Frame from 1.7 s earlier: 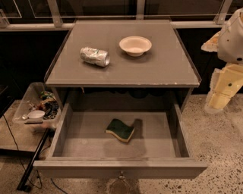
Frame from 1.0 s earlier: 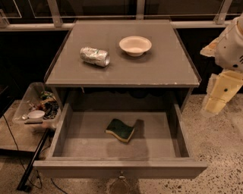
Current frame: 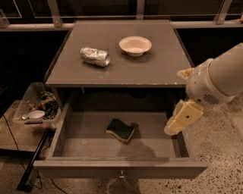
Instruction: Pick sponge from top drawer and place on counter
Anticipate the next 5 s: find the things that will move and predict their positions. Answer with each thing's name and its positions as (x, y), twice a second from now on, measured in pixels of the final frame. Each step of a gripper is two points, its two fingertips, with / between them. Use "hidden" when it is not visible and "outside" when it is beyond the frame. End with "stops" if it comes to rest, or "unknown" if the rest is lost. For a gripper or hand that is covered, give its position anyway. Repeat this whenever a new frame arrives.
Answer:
robot gripper: (177, 74)/(169, 133) (165, 81)/(154, 136) (156, 87)/(144, 140) (149, 93)/(136, 143) (145, 99)/(131, 145) (138, 103)/(125, 146) (133, 107)/(119, 147) (129, 110)/(114, 149) (128, 113)/(110, 151) (126, 116)/(110, 147) (123, 120)/(111, 142)

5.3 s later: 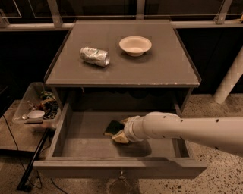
green and yellow sponge: (118, 131) (120, 129) (126, 124) (133, 117) (144, 106) (154, 87) (158, 75) (156, 72) (158, 64) (158, 61) (159, 59)
robot gripper: (120, 122)/(113, 138) (122, 120)/(114, 135) (128, 115)/(120, 130) (135, 108)/(127, 124) (147, 95)/(139, 113) (156, 77)/(148, 94) (161, 64)/(152, 81) (159, 61)/(151, 78) (161, 55)/(153, 70) (161, 51)/(153, 66) (162, 50)/(154, 64)

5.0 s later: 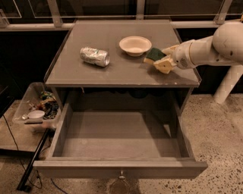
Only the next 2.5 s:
green and yellow sponge: (159, 59) (158, 61) (158, 61) (157, 62) (156, 66) (156, 67)
robot gripper: (162, 50)/(154, 64) (161, 52)/(153, 64) (161, 52)/(153, 64) (160, 53)/(152, 66) (163, 52)/(150, 72) (167, 48)/(149, 77)

